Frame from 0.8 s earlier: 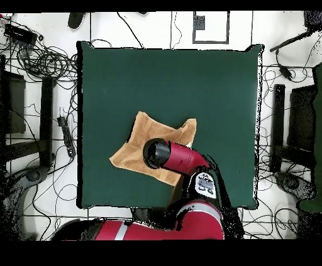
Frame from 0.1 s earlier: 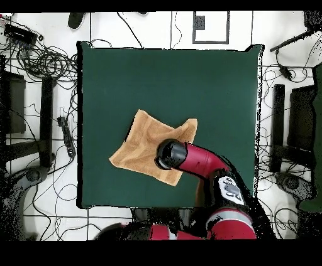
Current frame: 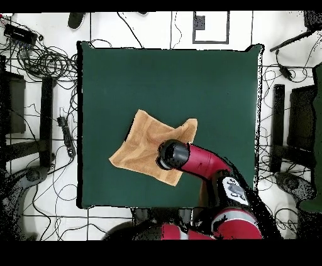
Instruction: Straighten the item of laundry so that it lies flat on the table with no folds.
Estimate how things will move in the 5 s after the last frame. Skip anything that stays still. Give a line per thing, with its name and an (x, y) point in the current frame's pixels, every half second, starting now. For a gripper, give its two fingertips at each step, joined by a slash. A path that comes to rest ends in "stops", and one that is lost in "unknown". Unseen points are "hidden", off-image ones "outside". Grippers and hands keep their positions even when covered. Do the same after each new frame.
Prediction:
gripper: (167, 150)/(175, 156) (163, 151)/(170, 156) (163, 151)/(170, 156) (162, 154)/(170, 159) (161, 168)/(170, 172) (163, 168)/(171, 172) (165, 151)/(174, 155) (164, 157)/(172, 161) (164, 156)/(173, 160) (166, 157)/(174, 161) (171, 159)/(180, 163)

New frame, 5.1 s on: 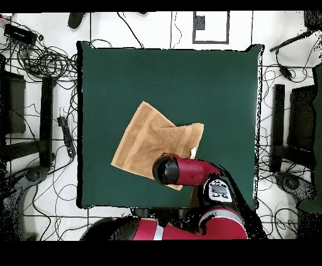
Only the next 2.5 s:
gripper: (171, 159)/(180, 163) (177, 163)/(185, 167) (179, 174)/(187, 178) (170, 176)/(179, 179) (172, 160)/(181, 164) (175, 141)/(184, 145)

